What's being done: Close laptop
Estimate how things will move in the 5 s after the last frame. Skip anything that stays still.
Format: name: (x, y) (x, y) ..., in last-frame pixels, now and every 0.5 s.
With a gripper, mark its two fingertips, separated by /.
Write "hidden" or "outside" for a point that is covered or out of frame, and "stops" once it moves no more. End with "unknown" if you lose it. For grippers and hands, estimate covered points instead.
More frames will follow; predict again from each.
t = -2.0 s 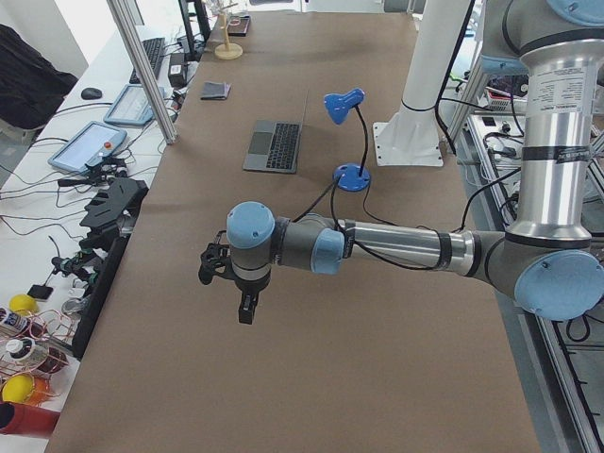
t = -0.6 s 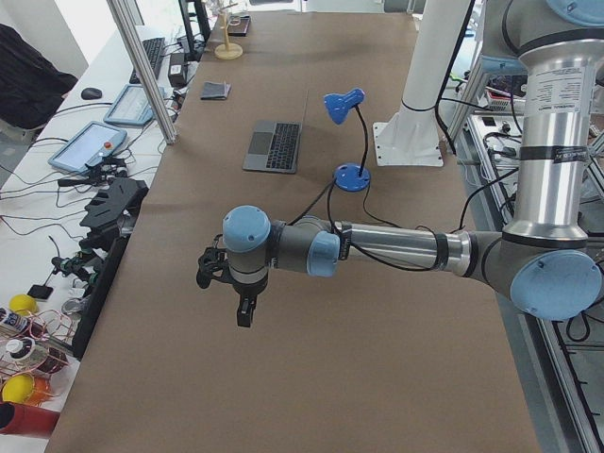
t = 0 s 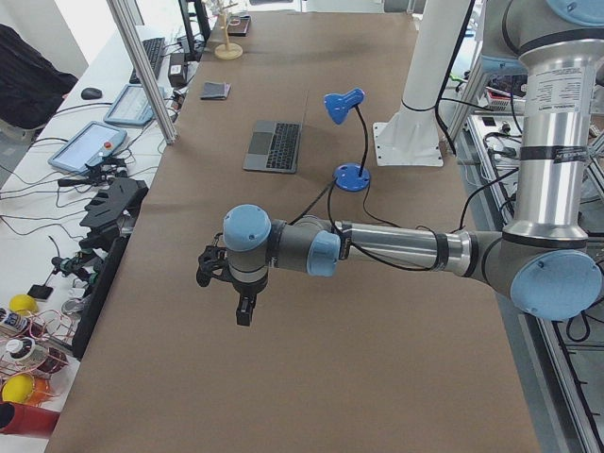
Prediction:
robot's left gripper: (247, 319)/(256, 286) (242, 313)/(250, 280) (227, 256)/(229, 227) (249, 202)/(246, 178) (274, 178)/(272, 168) (298, 166)/(298, 166) (315, 158)/(315, 158) (317, 149)/(317, 149) (319, 143)/(319, 143) (318, 135)/(318, 135) (313, 128)/(313, 128)
robot's right gripper: (307, 2)/outside (303, 1)/outside (285, 8)/outside (283, 28)/(285, 24) (296, 47)/(297, 45) (314, 64)/(314, 64) (325, 76)/(325, 76) (331, 85)/(331, 85) (328, 93)/(328, 93) (321, 98)/(321, 98) (311, 98)/(311, 98)

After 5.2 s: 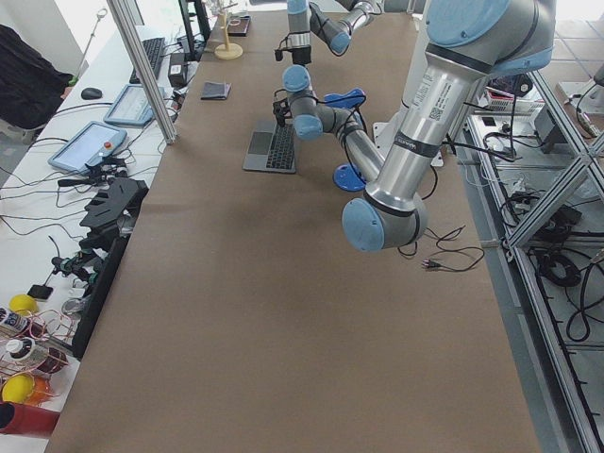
robot's left gripper: (310, 129)/(310, 129) (294, 126)/(294, 126) (277, 132)/(277, 132) (267, 139)/(267, 139) (260, 148)/(260, 148) (258, 155)/(258, 155) (256, 151)/(256, 151) (256, 149)/(256, 149) (253, 146)/(253, 146) (245, 159)/(241, 145) (227, 185)/(229, 165)
robot's right gripper: (306, 98)/(306, 98) (294, 99)/(294, 99) (284, 103)/(284, 103) (275, 111)/(275, 111) (270, 117)/(270, 117) (265, 124)/(265, 124) (266, 128)/(266, 128) (267, 131)/(267, 131) (257, 123)/(257, 123) (244, 94)/(247, 92) (246, 56)/(249, 48)

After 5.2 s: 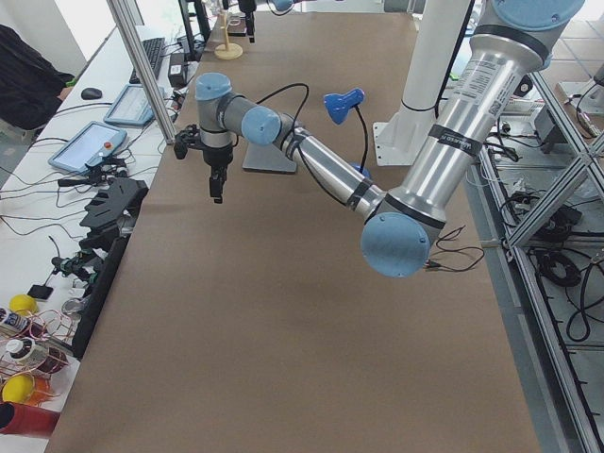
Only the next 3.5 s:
robot's left gripper: (219, 200)/(224, 179) (214, 242)/(224, 215) (229, 298)/(235, 266) (251, 329)/(254, 295) stops
robot's right gripper: (253, 44)/(253, 35) (271, 14)/(269, 7) (290, 5)/outside (294, 4)/outside (294, 3)/outside (298, 2)/outside stops

